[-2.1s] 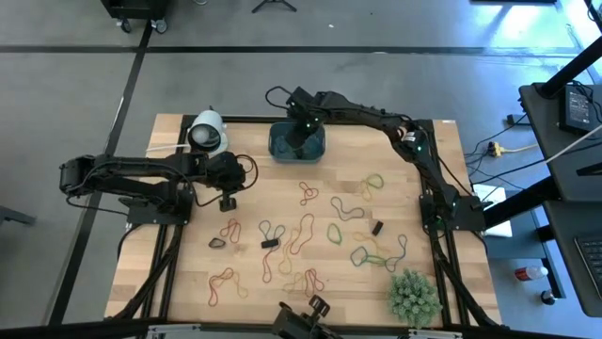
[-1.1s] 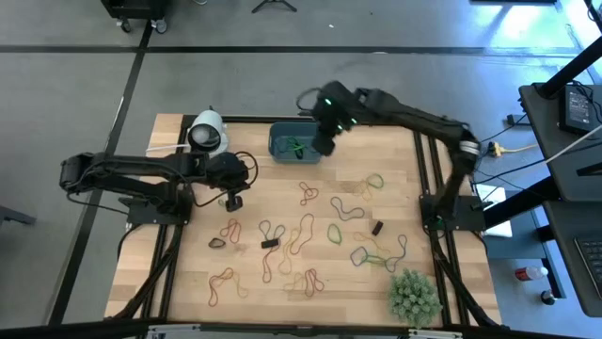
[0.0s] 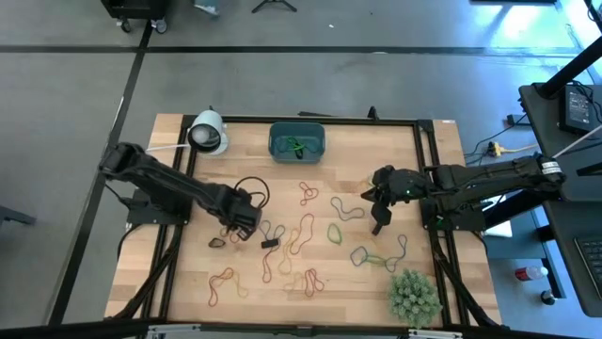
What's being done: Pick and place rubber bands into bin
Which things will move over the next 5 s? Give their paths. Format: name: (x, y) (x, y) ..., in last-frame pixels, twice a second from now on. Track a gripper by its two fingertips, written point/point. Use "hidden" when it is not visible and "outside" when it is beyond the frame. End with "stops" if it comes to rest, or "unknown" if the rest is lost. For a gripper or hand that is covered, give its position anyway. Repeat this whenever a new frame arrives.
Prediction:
red rubber band: (230, 231) (230, 231) (230, 231) (260, 192) (290, 153) (302, 139) stops
robot's left gripper: (233, 220)/(235, 222) (231, 225)/(238, 230) (237, 225)/(237, 225) (257, 180)/(257, 180) (299, 124)/(299, 124) (298, 138)/(298, 139) (295, 134)/(297, 139) (276, 149)/(278, 151) (250, 200)/(250, 200) (237, 208)/(237, 208) (233, 213)/(233, 213)
robot's right gripper: (362, 197)/(362, 197) (362, 199)/(362, 198) (362, 199)/(362, 198) (359, 198)/(360, 197) (360, 187)/(360, 187) (362, 178)/(362, 178) (362, 178)/(362, 177) (362, 178)/(362, 177) (356, 186)/(356, 186) (340, 219)/(340, 219) (317, 269)/(319, 267)

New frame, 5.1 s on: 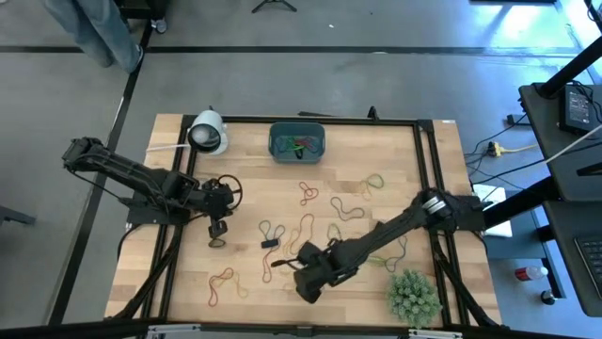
red rubber band: hidden hidden hidden hidden (308, 178) hidden (298, 143) (300, 144) hidden (303, 144) (303, 144)
robot's left gripper: (233, 214)/(233, 214) (233, 214)/(233, 214) (234, 214)/(234, 214) (240, 213)/(240, 213) (242, 201)/(242, 201) (250, 192)/(250, 192) (250, 190)/(250, 190) (248, 189)/(248, 189) (247, 190)/(247, 190) (248, 201)/(248, 201) (248, 224)/(248, 224)
robot's right gripper: (314, 273)/(317, 269) (314, 278)/(319, 271) (321, 268)/(321, 268) (332, 215)/(332, 215) (311, 146)/(311, 146) (298, 133)/(298, 133) (303, 145)/(304, 143) (304, 149)/(308, 142) (307, 141)/(312, 136) (318, 158)/(319, 157) (346, 200)/(346, 200)

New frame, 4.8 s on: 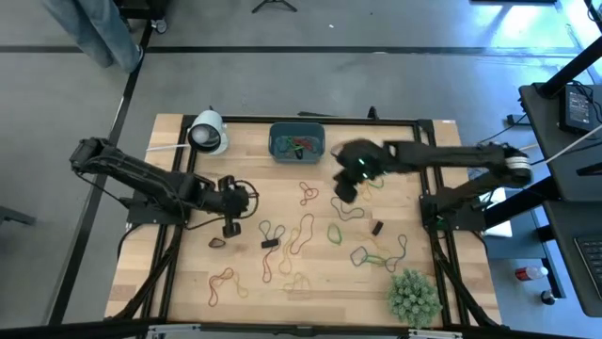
yellow rubber band: (232, 284) (232, 284) (232, 284) (232, 284) (232, 284) (239, 258) hidden (303, 147) stops
robot's left gripper: (247, 211)/(247, 211) (250, 249)/(250, 250) (240, 274)/(239, 280) (235, 275)/(233, 281) (238, 271)/(238, 271) (260, 238)/(260, 238) (289, 175)/(289, 175) (300, 131)/(300, 131) (298, 140)/(298, 140) (299, 135)/(300, 142) (293, 139)/(295, 143)
robot's right gripper: (334, 180)/(334, 180) (355, 218)/(355, 218) (357, 225)/(357, 225) (356, 226)/(356, 225) (356, 226)/(356, 225) (355, 224)/(355, 224) (353, 216)/(353, 216) (351, 192)/(351, 192) (350, 181)/(350, 181) stops

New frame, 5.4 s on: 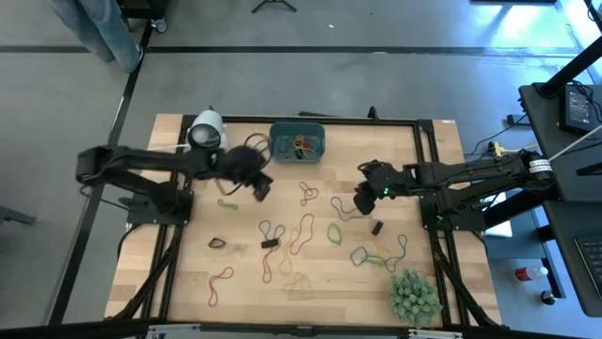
blue rubber band: (396, 253) (396, 253) (396, 253) (396, 253) (396, 253) (396, 253) (396, 253) hidden hidden hidden (294, 148)
robot's left gripper: (272, 182)/(272, 182) (260, 191)/(260, 191) (260, 196)/(260, 196) (260, 198)/(260, 199) (260, 198)/(260, 198) (262, 197)/(262, 197) (263, 194)/(263, 194) (263, 186)/(263, 186) (257, 179)/(257, 179) (256, 175)/(256, 175) (255, 165)/(256, 165)
robot's right gripper: (355, 190)/(359, 187) (381, 222)/(387, 220) (392, 239)/(399, 239) (400, 246)/(407, 245) (400, 251)/(403, 251) (407, 245)/(408, 245) (402, 250)/(411, 249) (402, 244)/(403, 244) (387, 213)/(387, 213) (322, 151)/(322, 151) (288, 132)/(288, 132)

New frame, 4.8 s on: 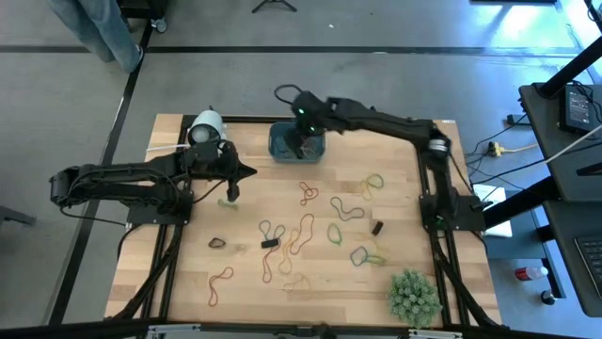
blue rubber band: (309, 151) (287, 147) stops
green rubber band: (228, 204) (228, 204) (228, 204) (228, 204) hidden hidden hidden hidden hidden (303, 141) (305, 143)
robot's left gripper: (257, 171)/(257, 171) (254, 162)/(254, 162) (255, 164)/(255, 164) (250, 174)/(251, 177) (238, 192)/(240, 199) (230, 201)/(232, 208) (238, 204)/(238, 205) (258, 191)/(258, 191) (286, 156)/(286, 156) (308, 130)/(309, 130) (311, 128)/(314, 131)
robot's right gripper: (298, 130)/(298, 130) (283, 139)/(283, 139) (290, 148)/(296, 142) (302, 166)/(305, 162) (317, 197)/(318, 196) (329, 209)/(330, 209) (344, 227)/(344, 227) (360, 221)/(360, 220) (361, 206)/(361, 206) (360, 193)/(360, 193) (361, 185)/(361, 184)

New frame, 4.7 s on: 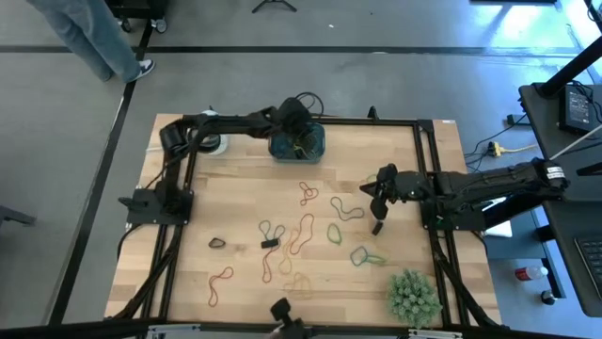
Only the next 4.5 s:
red rubber band: (309, 193) (309, 193) (309, 193) (309, 193) (309, 193) (309, 193) hidden hidden hidden (313, 158)
robot's left gripper: (313, 131)/(313, 131) (312, 128)/(316, 133) (307, 145)/(312, 151) (311, 150)/(311, 150) (287, 183)/(287, 183) (266, 197)/(266, 197) (259, 204)/(259, 204) (259, 209)/(259, 209) (259, 208)/(259, 208) (260, 199)/(260, 200)
robot's right gripper: (360, 188)/(360, 188) (361, 184)/(361, 184) (360, 186)/(360, 186) (361, 187)/(361, 187) (360, 188)/(360, 188) (341, 189)/(341, 189) (310, 197)/(313, 194) (303, 196)/(310, 190) (312, 201)/(313, 200) (319, 175)/(319, 174)

